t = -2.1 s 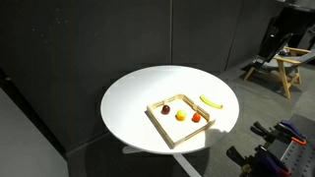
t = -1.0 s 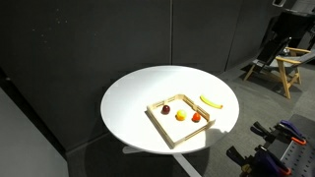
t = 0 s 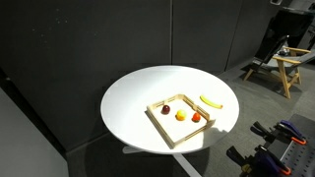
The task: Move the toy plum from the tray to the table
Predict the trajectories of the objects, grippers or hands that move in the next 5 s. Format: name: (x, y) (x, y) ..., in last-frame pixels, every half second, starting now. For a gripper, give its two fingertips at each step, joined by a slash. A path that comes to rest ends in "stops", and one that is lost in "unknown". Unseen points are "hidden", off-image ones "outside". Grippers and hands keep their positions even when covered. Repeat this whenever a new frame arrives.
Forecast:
gripper: (264, 64)/(254, 71) (256, 69)/(245, 76) (242, 74)/(232, 80) (225, 76)/(214, 81) (210, 79)/(199, 84) (203, 82)/(192, 88) (201, 86)/(191, 91) (201, 86)/(191, 91) (197, 88)/(187, 93) (191, 92)/(181, 97) (188, 94)/(178, 100)

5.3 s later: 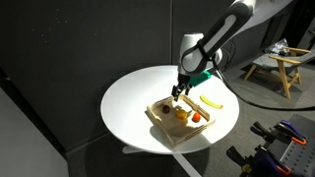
gripper: (186, 95)/(177, 101) (183, 97)/(173, 103) (181, 99)/(171, 105) (178, 99)/(168, 105) (176, 98)/(166, 104) (175, 101)/(165, 106) (173, 102)/(162, 108) (172, 103)/(161, 108) (173, 103)/(161, 108) (173, 103)/(162, 109) (171, 105)/(164, 108)

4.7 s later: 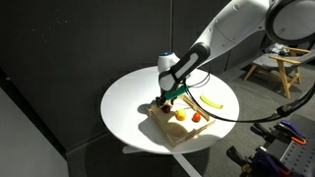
dark purple toy plum: (166, 109) (167, 109) (168, 106) (168, 101) (172, 94) (180, 87) (187, 83) (192, 81) (197, 81) (198, 84) (198, 86)
gripper: (172, 104)/(163, 109) (171, 105)/(164, 109) (171, 104)/(163, 107) (170, 99)/(163, 102) (175, 91)/(167, 94) (184, 85)/(176, 87) (192, 80)/(184, 82) (197, 78)/(189, 79) (201, 79)/(194, 81) (202, 82)/(195, 84) (202, 85)/(195, 87)

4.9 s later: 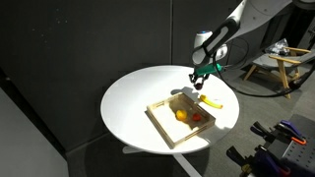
dark purple toy plum: (198, 86) (197, 89) (197, 91) (197, 92) (197, 92) (197, 93) stops
gripper: (202, 85)/(195, 86) (201, 87)/(193, 89) (200, 89)/(193, 91) (200, 90)/(193, 92) (200, 90)/(193, 92) (200, 91)/(193, 93) (200, 91)/(193, 93) (202, 90)/(191, 93) (200, 88)/(189, 91) (198, 85)/(187, 89) (200, 83)/(188, 86)

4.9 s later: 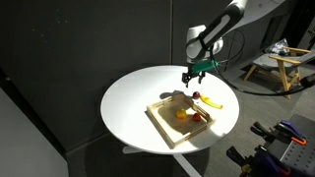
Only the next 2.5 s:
gripper: (199, 83)/(188, 87) (203, 83)/(190, 87) (207, 83)/(195, 88) (213, 81)/(201, 87) (219, 79)/(206, 85) (224, 77)/(211, 83)

